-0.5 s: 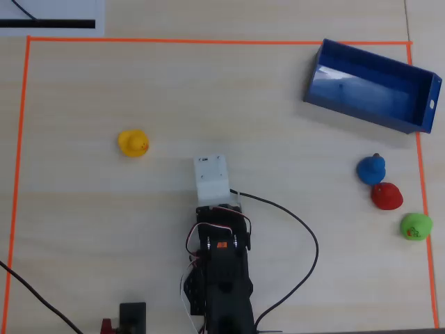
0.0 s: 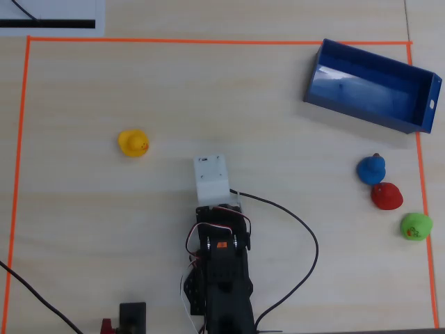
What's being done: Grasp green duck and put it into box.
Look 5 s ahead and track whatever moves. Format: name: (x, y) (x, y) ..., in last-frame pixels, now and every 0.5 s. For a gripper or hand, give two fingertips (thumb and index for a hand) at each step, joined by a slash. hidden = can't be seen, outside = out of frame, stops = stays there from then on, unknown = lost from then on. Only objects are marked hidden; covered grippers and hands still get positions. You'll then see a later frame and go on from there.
gripper: (210, 209)/(216, 209) (210, 209)/(216, 209) (210, 209)/(216, 209) (210, 209)/(216, 209) (207, 209)/(217, 209) (216, 193)/(216, 193) (321, 91)/(335, 101) outside (442, 238)/(442, 265) (423, 252)/(425, 283) (423, 234)/(428, 267)

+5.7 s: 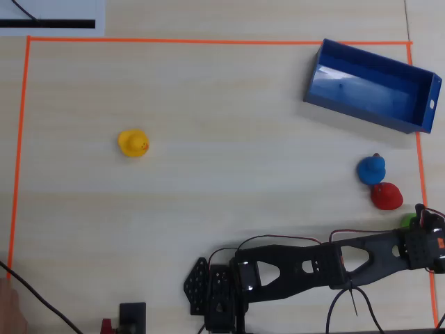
green rubber duck: (416, 227) (417, 228) hidden hidden (380, 86) (359, 75) (352, 77) (342, 79) (330, 77) (326, 75) (326, 75)
human hand: (0, 306)/(1, 278) (0, 289)/(1, 260) outside outside outside outside outside outside outside outside outside
gripper: (425, 237)/(429, 270) (420, 239)/(424, 264) (422, 230)/(424, 237) (427, 137)/(429, 145) (374, 81)/(378, 87) (359, 66)/(363, 71) (346, 77)/(357, 86) (354, 37)/(367, 62) (222, 113)/(236, 117) (209, 193)/(217, 194) (209, 210)/(217, 211)

